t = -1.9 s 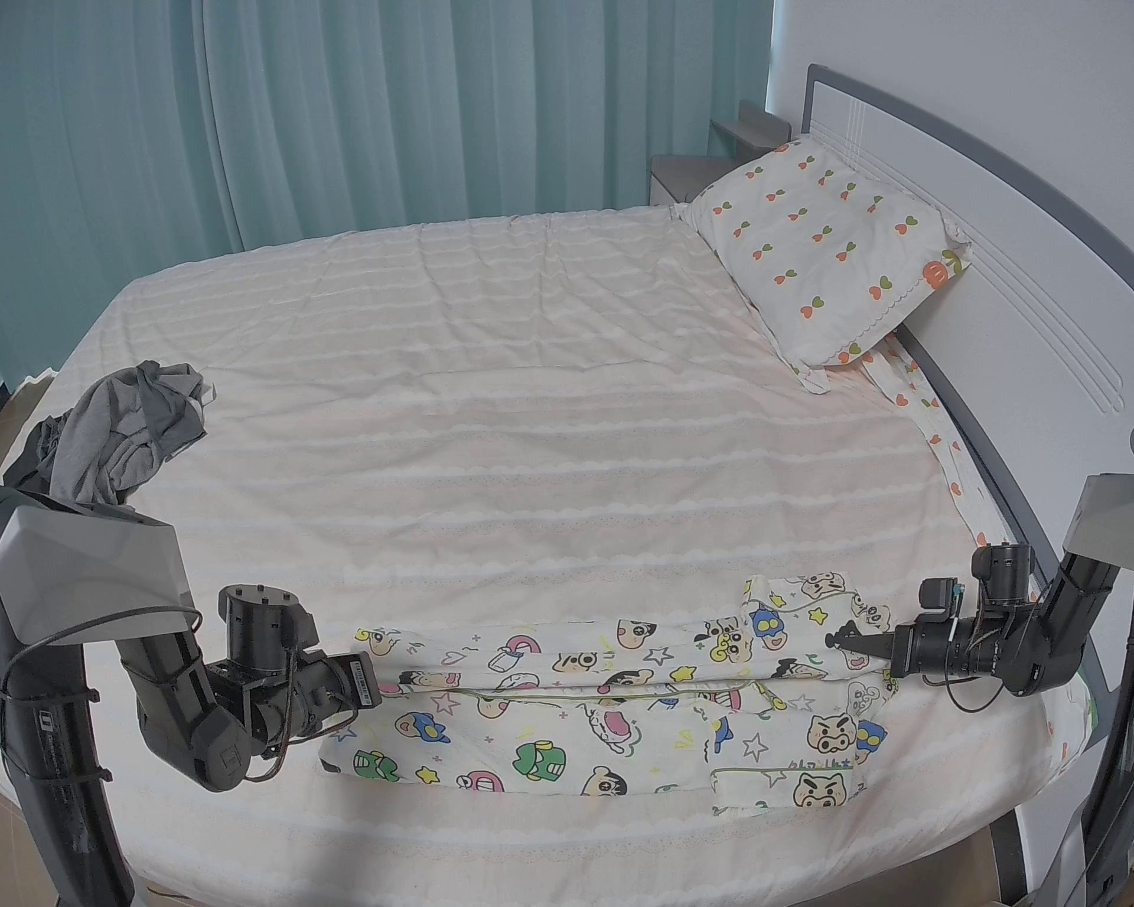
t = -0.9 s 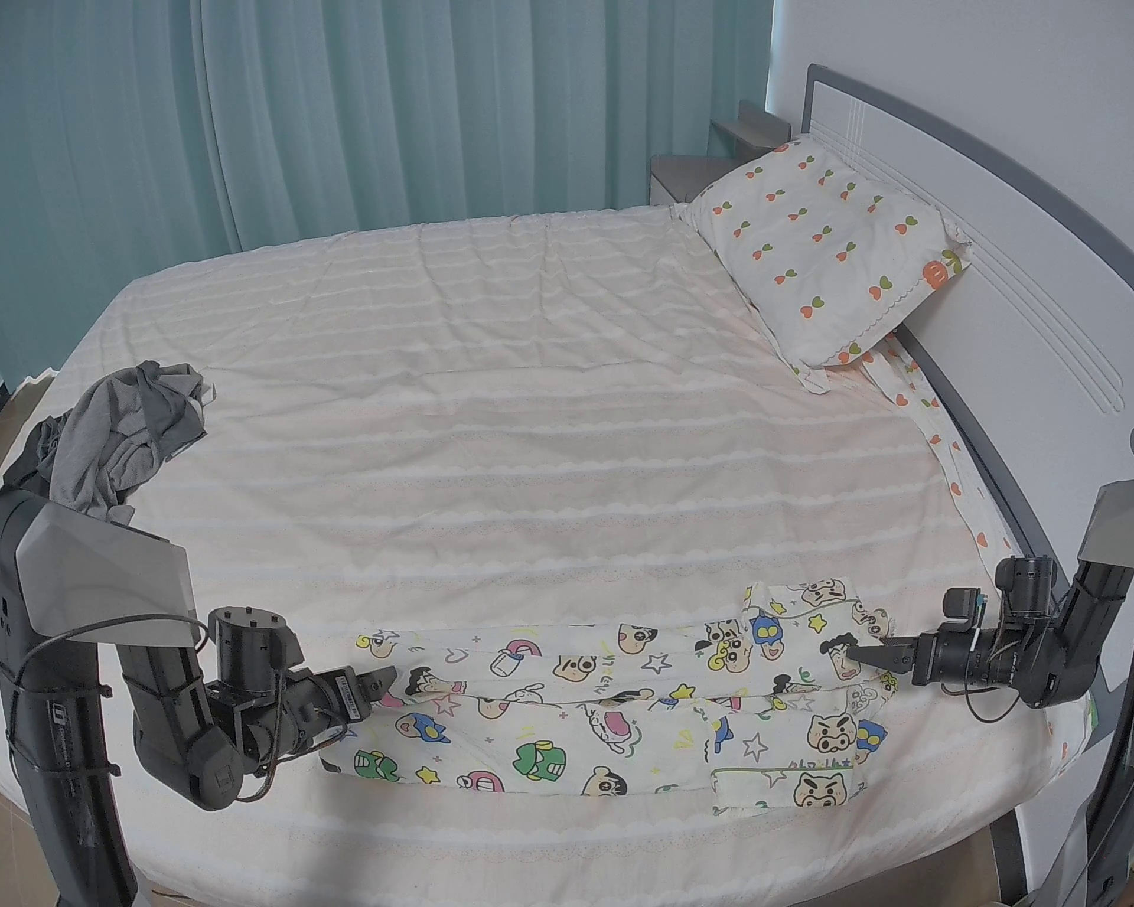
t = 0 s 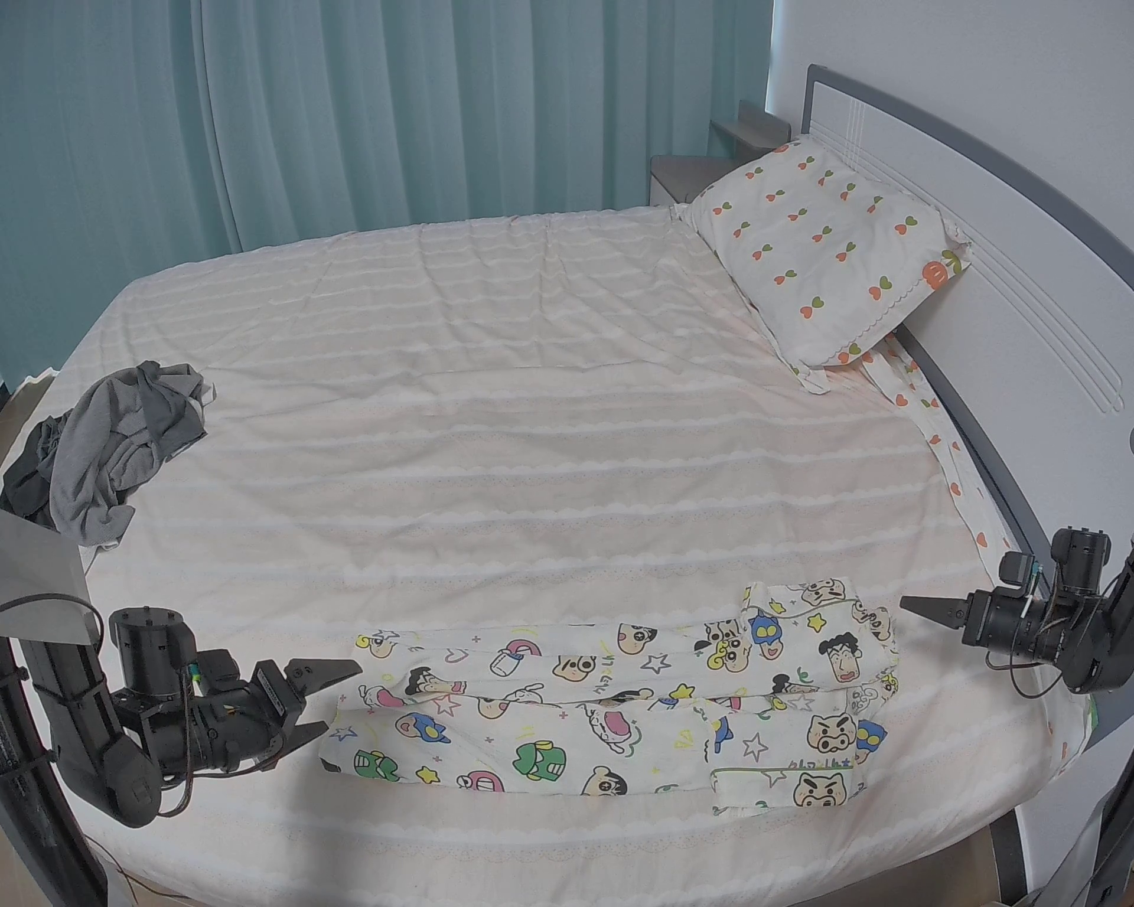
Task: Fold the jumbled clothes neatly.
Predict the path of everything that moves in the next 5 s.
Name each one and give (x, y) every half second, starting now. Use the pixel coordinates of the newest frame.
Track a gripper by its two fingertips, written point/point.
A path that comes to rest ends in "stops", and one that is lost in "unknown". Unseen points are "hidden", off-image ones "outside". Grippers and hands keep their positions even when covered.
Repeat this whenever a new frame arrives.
robot's left gripper: (325, 727)/(355, 671) (334, 758)/(365, 703) (336, 760)/(367, 706) stops
robot's right gripper: (899, 600)/(927, 606) (851, 620)/(886, 623) (834, 639)/(872, 640) (841, 650)/(881, 650) (858, 655)/(860, 655) (877, 674)/(879, 674) (868, 674)/(907, 667) (867, 594)/(912, 588) (750, 581)/(804, 594) (676, 626)/(742, 624) (651, 645)/(719, 637)

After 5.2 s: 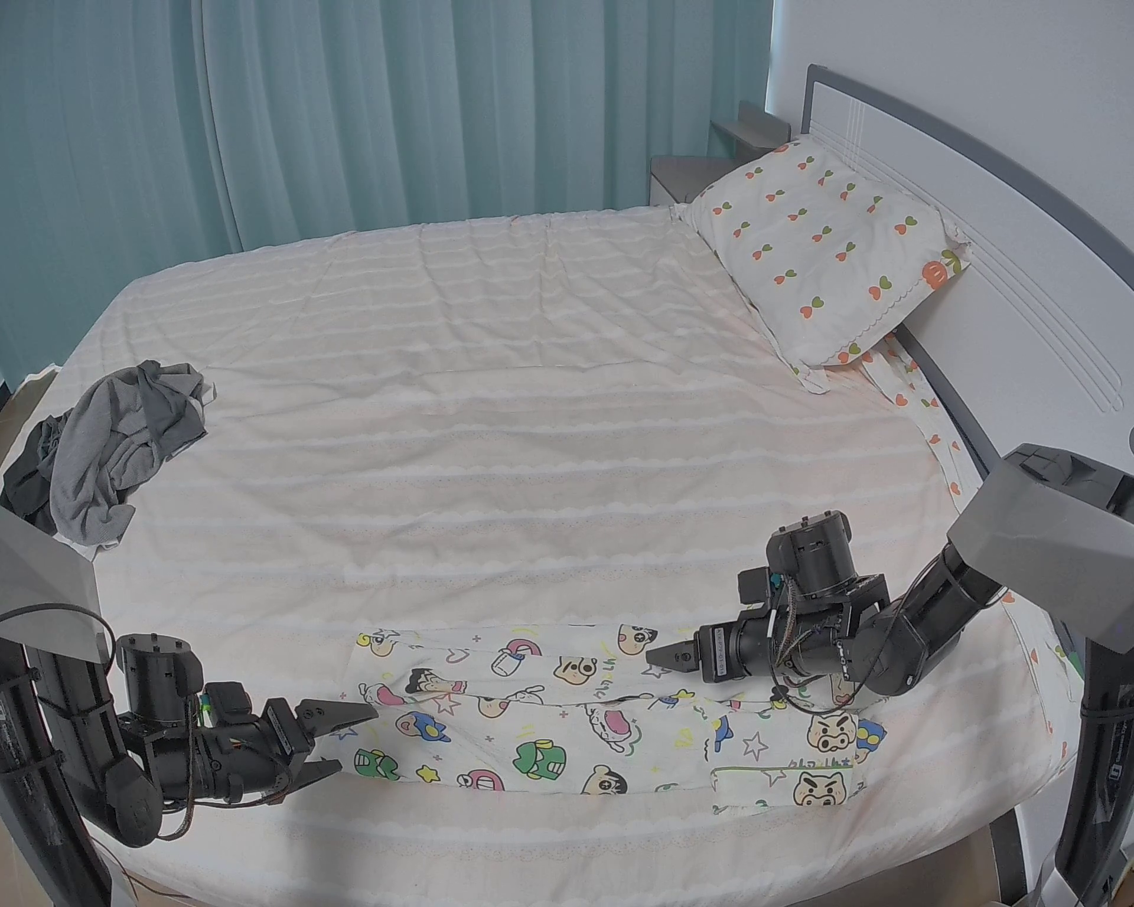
white cartoon-print shirt: (629, 707) (629, 707) (629, 707) (629, 707) (627, 703) (629, 675) (657, 671) (709, 670) (716, 677) stops
robot's left gripper: (339, 764)/(373, 713) (339, 764)/(373, 713) (339, 764)/(373, 713) (338, 759)/(371, 707) (334, 743)/(365, 691) (339, 745)/(373, 695) (329, 737)/(366, 687) (347, 672)/(389, 622) (419, 658)/(473, 616) (439, 649)/(495, 608) (457, 655)/(512, 618)
robot's right gripper: (650, 658)/(720, 646) (648, 690)/(719, 671) (632, 709)/(704, 685) (675, 683)/(748, 672) (834, 701)/(863, 712) (834, 729)/(862, 742) (833, 731)/(862, 743) (834, 729)/(862, 742) (832, 732)/(861, 745) stops

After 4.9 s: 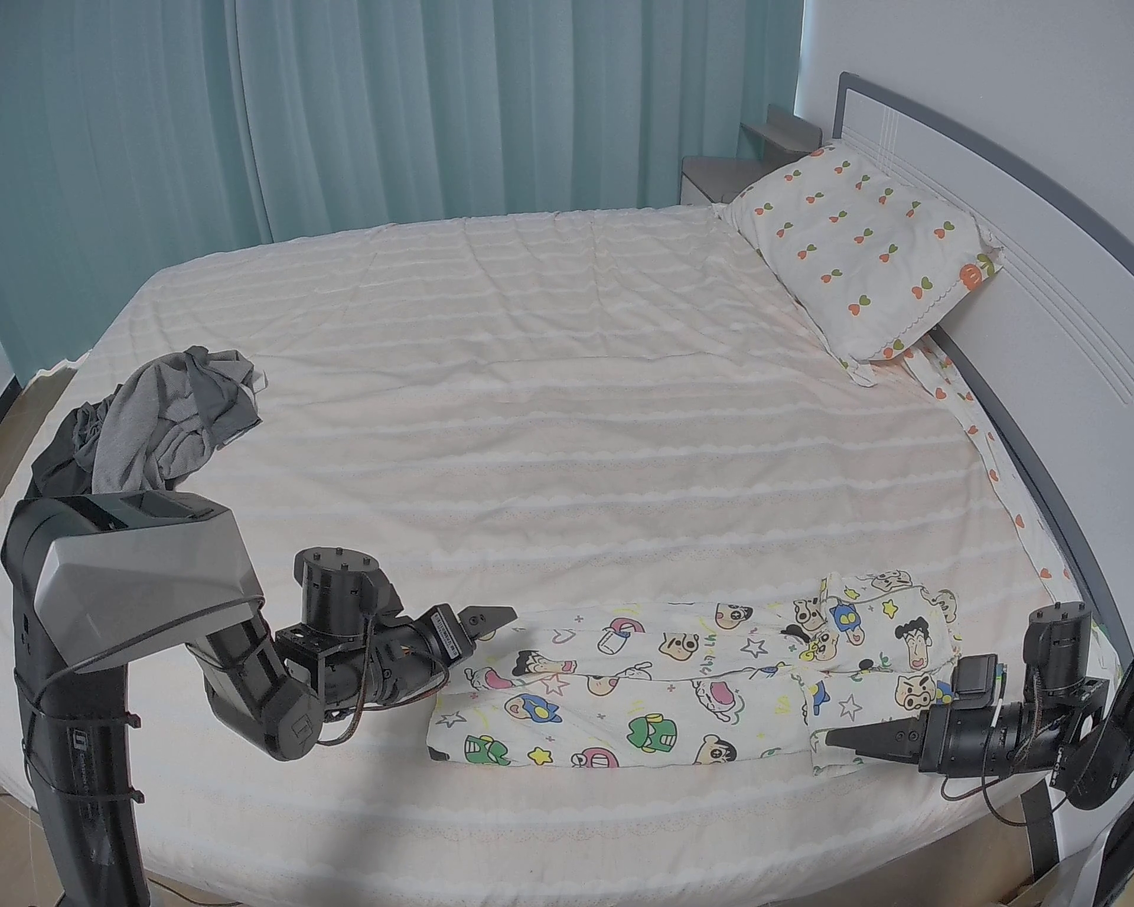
robot's left gripper: (454, 654)/(512, 615) (479, 643)/(481, 641) (469, 611)/(472, 610) (473, 560)/(476, 559) (469, 567)/(472, 567) (464, 620)/(467, 621) (463, 666)/(467, 667) (408, 664)/(477, 671) (415, 701)/(483, 689) (447, 695)/(525, 683) (451, 703)/(527, 679)

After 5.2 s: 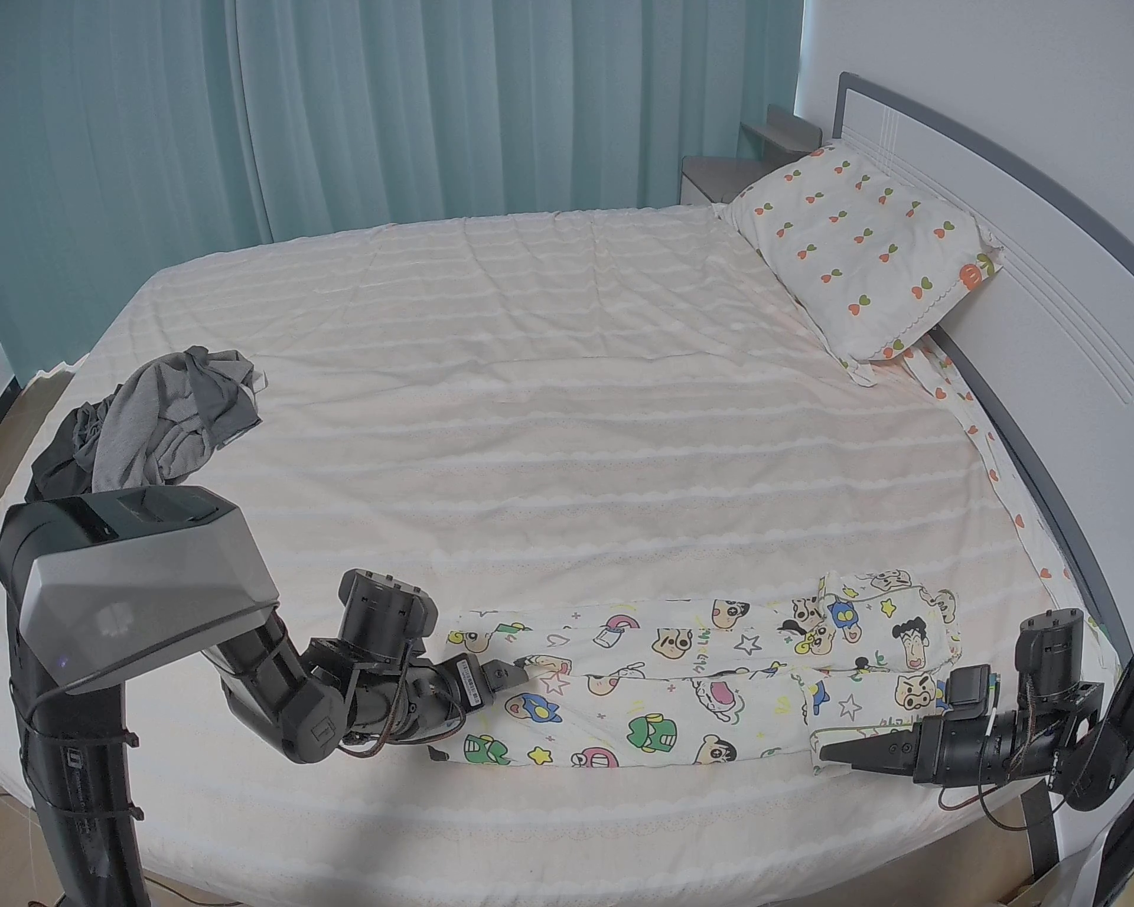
white cartoon-print shirt: (716, 677) (716, 677) (714, 677) (677, 679) (641, 682) (601, 685) (549, 690) (516, 693) (562, 685) (592, 684) (599, 693)
robot's left gripper: (449, 707)/(521, 674) (455, 701)/(528, 668) (478, 693)/(504, 684) (473, 688)/(477, 687) (419, 672)/(423, 670) (299, 648)/(301, 645) (187, 626)/(189, 623) (294, 616)/(298, 613) (562, 592)/(567, 590) (649, 614)/(672, 609) (591, 623)/(700, 592)

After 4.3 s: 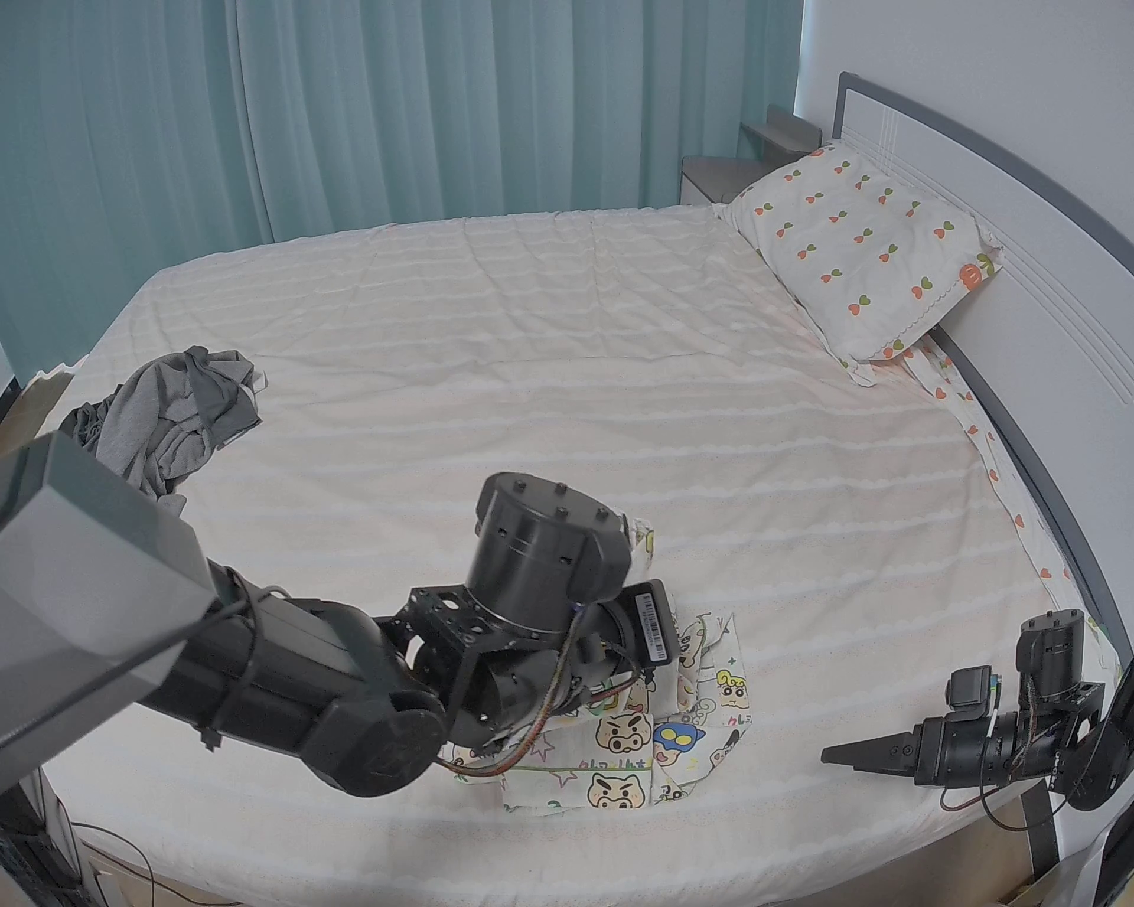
white cartoon-print shirt: (590, 680) (596, 689) (602, 698) (609, 689) (615, 679) (622, 670) stops
robot's left gripper: (645, 611)/(651, 610) (614, 630)/(722, 604) (504, 658)/(611, 621) (438, 682)/(527, 628) (415, 677)/(487, 611) (411, 678)/(479, 612) stops
robot's right gripper: (824, 754)/(856, 764) (824, 756)/(856, 765) (824, 756)/(856, 765) (805, 737)/(845, 744) (716, 702)/(766, 711) (688, 717)/(741, 723) (718, 725)/(722, 726) (764, 720)/(766, 721) (773, 721)/(774, 722) (765, 691)/(797, 706) (771, 584)/(800, 603)

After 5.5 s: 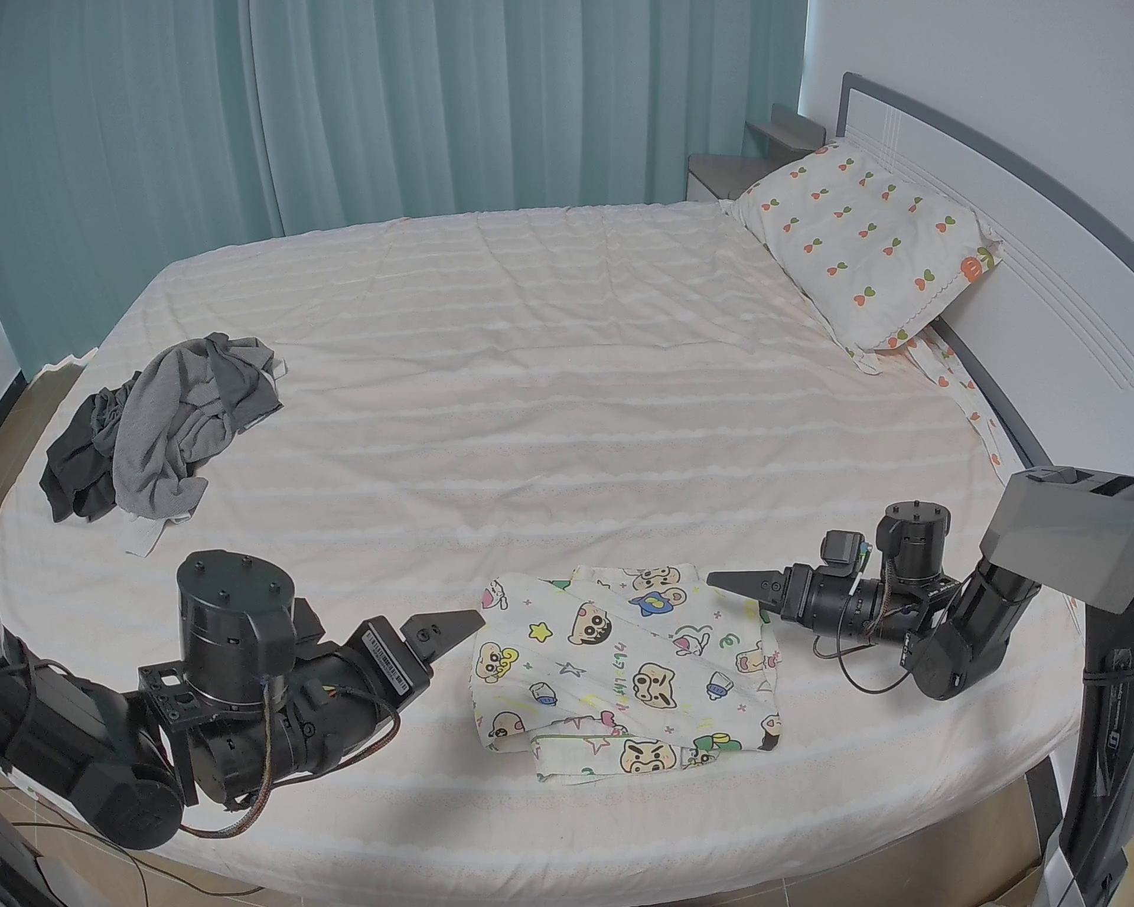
robot's left gripper: (408, 687)/(477, 623) (409, 690)/(478, 627) (409, 690)/(478, 627) (409, 690)/(478, 627) (409, 691)/(478, 628) (411, 694)/(480, 632) (413, 701)/(490, 654) (454, 686)/(529, 653) (470, 676)/(540, 643) (498, 667)/(565, 631) (522, 667)/(564, 646)
robot's right gripper: (710, 577)/(744, 596) (702, 580)/(737, 599) (728, 588)/(730, 589) (753, 561)/(754, 561) (755, 548)/(756, 549) (753, 547)/(759, 551) (776, 571)/(811, 593) (763, 635)/(802, 649) (719, 645)/(759, 658) (690, 647)/(730, 664) (683, 656)/(700, 662)

